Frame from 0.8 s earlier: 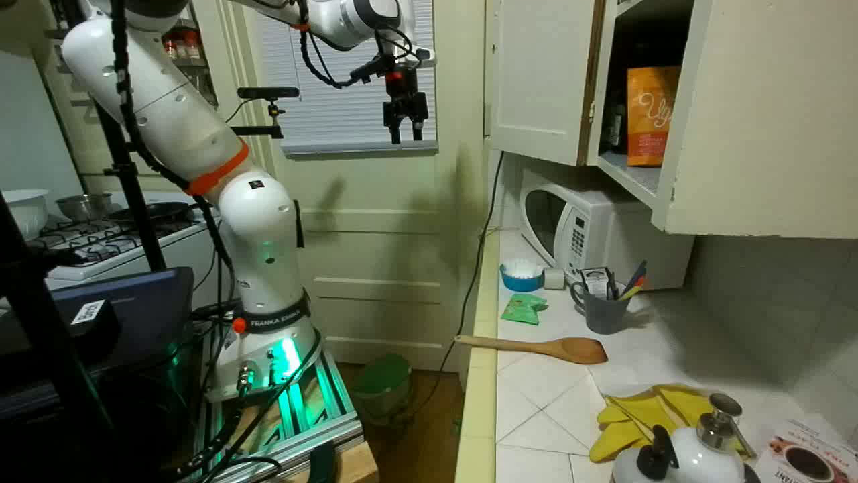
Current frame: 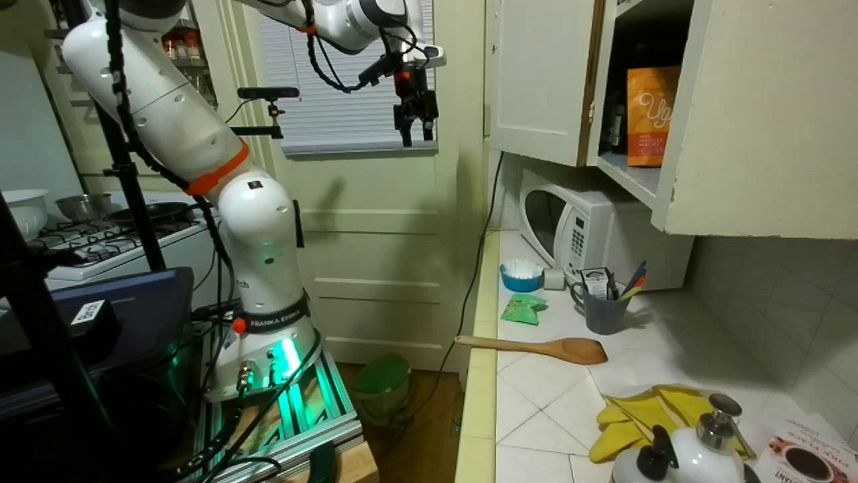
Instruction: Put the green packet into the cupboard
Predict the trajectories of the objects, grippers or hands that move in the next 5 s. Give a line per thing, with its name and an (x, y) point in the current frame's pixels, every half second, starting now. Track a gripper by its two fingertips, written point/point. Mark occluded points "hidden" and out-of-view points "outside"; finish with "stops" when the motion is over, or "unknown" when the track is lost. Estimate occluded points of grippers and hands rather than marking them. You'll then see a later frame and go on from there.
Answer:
gripper: (429, 141)/(410, 147) (451, 180)/(432, 187) (453, 187)/(433, 193) (484, 244)/(452, 244) (515, 307)/(475, 299) (527, 315)/(487, 306) (535, 315)/(497, 311) (533, 312)/(497, 307) (539, 319)/(508, 314) (534, 317)/(523, 315) (512, 319)/(507, 318)

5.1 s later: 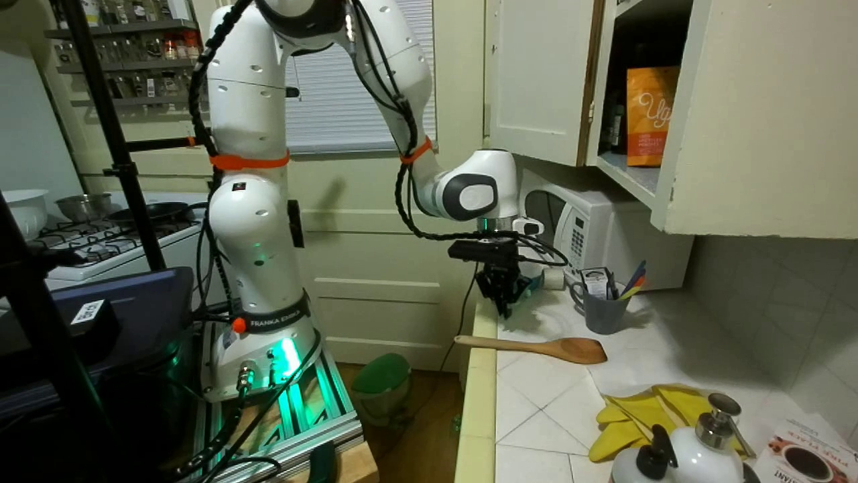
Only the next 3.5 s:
green packet: (513, 303) (521, 258) (532, 228) (569, 143) (593, 127) (614, 120) (616, 149) (618, 153)
gripper: (507, 316)/(503, 315) (514, 273)/(510, 272) (524, 245)/(520, 244) (566, 162)/(562, 163) (593, 153)/(589, 154) (611, 140)/(607, 141) (627, 141)/(606, 146) (597, 146)/(562, 155)

